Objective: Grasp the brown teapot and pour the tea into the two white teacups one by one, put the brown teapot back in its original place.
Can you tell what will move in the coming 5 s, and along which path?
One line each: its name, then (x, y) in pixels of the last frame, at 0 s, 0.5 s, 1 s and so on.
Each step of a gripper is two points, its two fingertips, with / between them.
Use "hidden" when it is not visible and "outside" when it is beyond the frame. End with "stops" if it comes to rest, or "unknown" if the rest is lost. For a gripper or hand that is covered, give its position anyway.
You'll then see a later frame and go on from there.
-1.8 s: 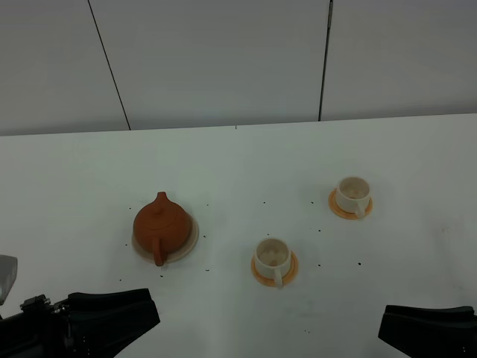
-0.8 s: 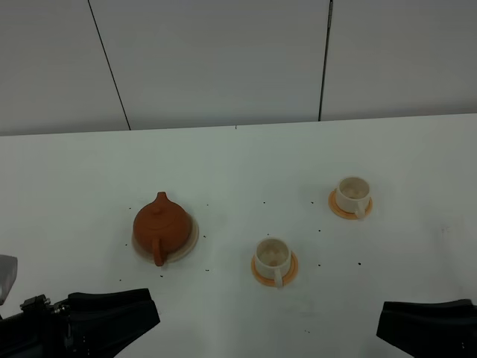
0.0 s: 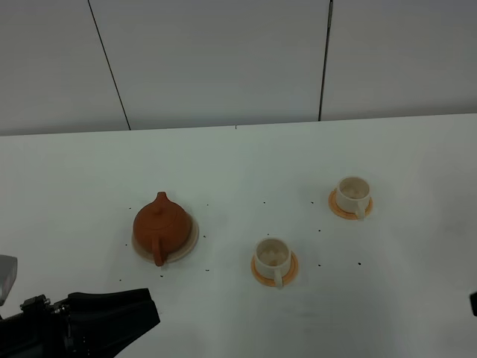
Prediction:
left gripper: (151, 298)/(157, 313) (151, 298)/(157, 313) (151, 298)/(157, 313) (151, 298)/(157, 313) (151, 298)/(157, 314) (148, 282)/(153, 298) (139, 241)/(142, 253) (132, 206)/(135, 216) (135, 226)/(146, 231) (139, 246)/(158, 246) (141, 255)/(163, 252)

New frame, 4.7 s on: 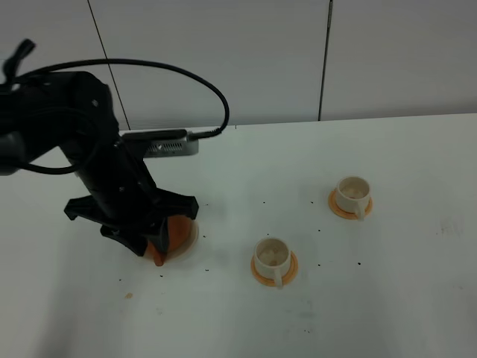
left gripper: (141, 255)/(163, 252) (141, 254)/(163, 252) (140, 253)/(162, 252) (141, 254)/(162, 253) (144, 256)/(161, 256) (147, 258)/(161, 259) (148, 259)/(160, 260) (145, 253)/(157, 254) (140, 241)/(151, 242) (143, 247)/(155, 247) (147, 256)/(159, 255)

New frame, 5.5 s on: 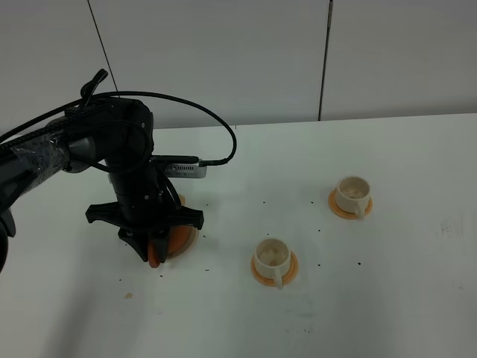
left gripper: (145, 260)/(162, 262) (145, 252)/(166, 254) (145, 251)/(167, 253) (147, 254)/(169, 256) (148, 257)/(173, 258) (152, 257)/(177, 258) (156, 256)/(181, 256) (156, 256)/(181, 255) (155, 255)/(175, 254) (156, 257)/(171, 255) (154, 258)/(167, 257)

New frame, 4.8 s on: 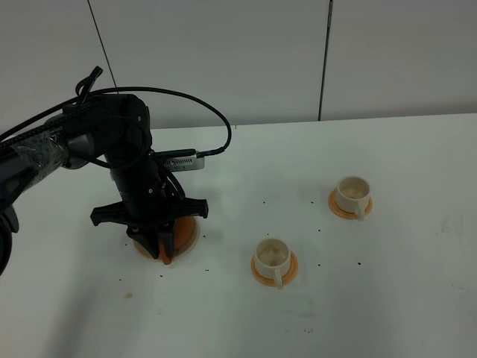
left gripper: (156, 258)/(170, 257) (153, 257)/(164, 257) (146, 255)/(158, 255) (141, 251)/(153, 251) (138, 247)/(149, 249) (133, 242)/(144, 243) (133, 241)/(144, 242) (139, 246)/(150, 247) (137, 251)/(153, 253) (136, 251)/(158, 253) (137, 248)/(161, 250)

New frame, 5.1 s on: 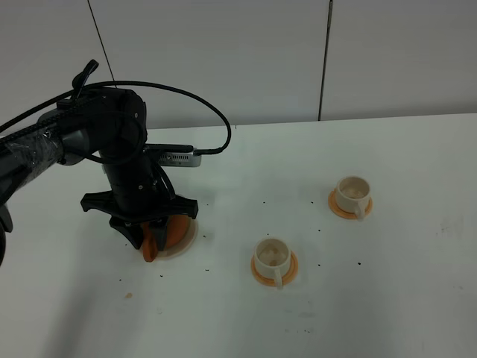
brown teapot: (160, 224) (161, 224) (161, 223) (162, 222) (162, 220) (162, 218) (162, 209) (168, 195) (185, 188) (215, 180) (247, 171)
left gripper: (137, 248)/(162, 250) (139, 248)/(156, 249) (141, 247)/(155, 248) (143, 246)/(154, 247) (142, 243)/(153, 245) (142, 241)/(153, 242) (142, 232)/(153, 234) (142, 218)/(152, 221) (152, 207)/(160, 212) (181, 197)/(188, 202) (212, 186)/(217, 192)

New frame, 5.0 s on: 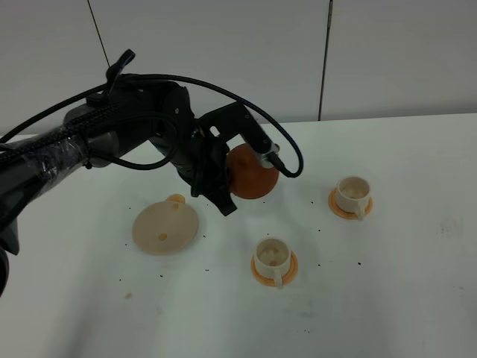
brown teapot: (250, 171) (272, 170) (295, 170) (311, 169) (303, 169) (304, 166) (302, 168) (300, 172) (300, 163) (301, 157) (305, 158)
left gripper: (215, 185)/(220, 192) (238, 183)/(243, 190) (261, 181)/(266, 188) (279, 179)/(283, 186) (271, 172)/(274, 181) (271, 167)/(273, 176) (269, 168)/(271, 177) (267, 171)/(268, 180) (268, 159)/(269, 168) (270, 150)/(270, 159) (276, 147)/(275, 156)

